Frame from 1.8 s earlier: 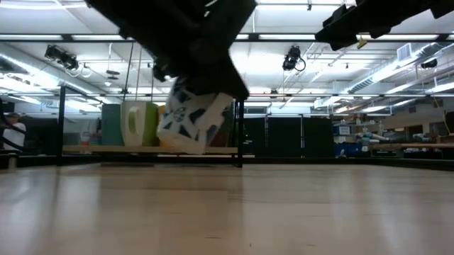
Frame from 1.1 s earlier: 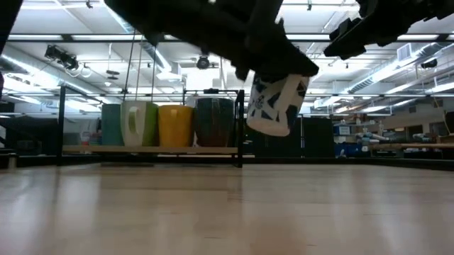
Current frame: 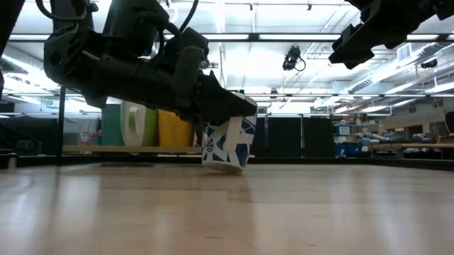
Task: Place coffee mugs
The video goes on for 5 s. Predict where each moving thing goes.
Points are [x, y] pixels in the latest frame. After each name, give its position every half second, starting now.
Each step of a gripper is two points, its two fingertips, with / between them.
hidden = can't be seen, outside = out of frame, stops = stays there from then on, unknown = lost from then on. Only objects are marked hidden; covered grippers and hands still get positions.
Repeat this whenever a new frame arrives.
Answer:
robot's left gripper: [254, 111]/[254, 110] [245, 129]/[247, 127] [232, 127]/[235, 124] [210, 110]/[215, 106] [217, 84]/[228, 81] [238, 112]/[252, 108] [253, 124]/[268, 121] [226, 134]/[241, 133] [195, 137]/[209, 136] [186, 133]/[199, 133] [187, 123]/[210, 123]
robot's right gripper: [343, 50]/[331, 61] [344, 49]/[332, 60] [344, 49]/[332, 60] [344, 48]/[332, 59] [343, 46]/[330, 57] [340, 39]/[327, 50] [336, 32]/[323, 42] [338, 34]/[325, 45] stops

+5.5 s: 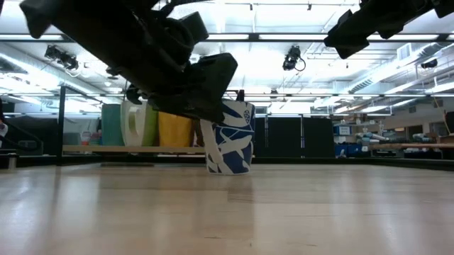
blue and white patterned mug: [228, 137] [212, 110] [197, 84] [170, 72] [135, 70] [113, 79] [101, 96] [94, 105] [94, 109] stops
robot's left gripper: [209, 118]/[222, 119] [207, 114]/[213, 114] [171, 75]/[176, 74] [164, 30]/[168, 28] [115, 43]/[119, 41] [95, 59]/[100, 58] [82, 77]/[87, 77] [71, 89]/[76, 89] [81, 86]/[86, 87] [79, 90]/[84, 92] [80, 92]/[86, 94]

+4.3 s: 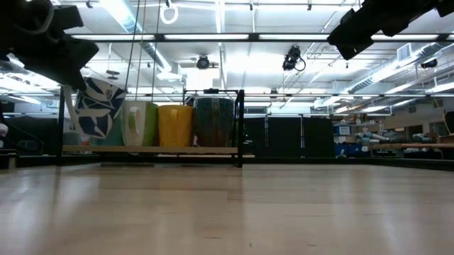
blue and white patterned mug: [95, 108] [96, 109] [96, 110] [96, 112] [96, 114] [95, 117] [94, 119] stops
robot's left gripper: [79, 87]/[84, 88] [81, 90]/[86, 92] [79, 95]/[85, 96] [85, 93]/[91, 95] [84, 96]/[90, 98] [88, 101]/[93, 102] [84, 104]/[93, 106] [77, 103]/[92, 109] [71, 99]/[85, 105] [68, 97]/[76, 102] outside
robot's right gripper: [343, 29]/[329, 42] [343, 27]/[329, 40] [346, 24]/[331, 38] [346, 24]/[331, 38] [346, 24]/[331, 37] [347, 24]/[331, 37] [346, 22]/[331, 35] [346, 20]/[330, 34] [344, 17]/[329, 31] [346, 20]/[330, 34] outside

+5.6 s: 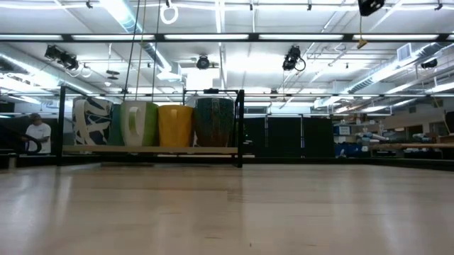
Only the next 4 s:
robot's left gripper: outside [151, 14]/[147, 7] [134, 15]/[132, 8] [122, 18]/[117, 10] [121, 15]/[116, 5] stops
robot's right gripper: outside outside outside [367, 2]/[360, 13] stops

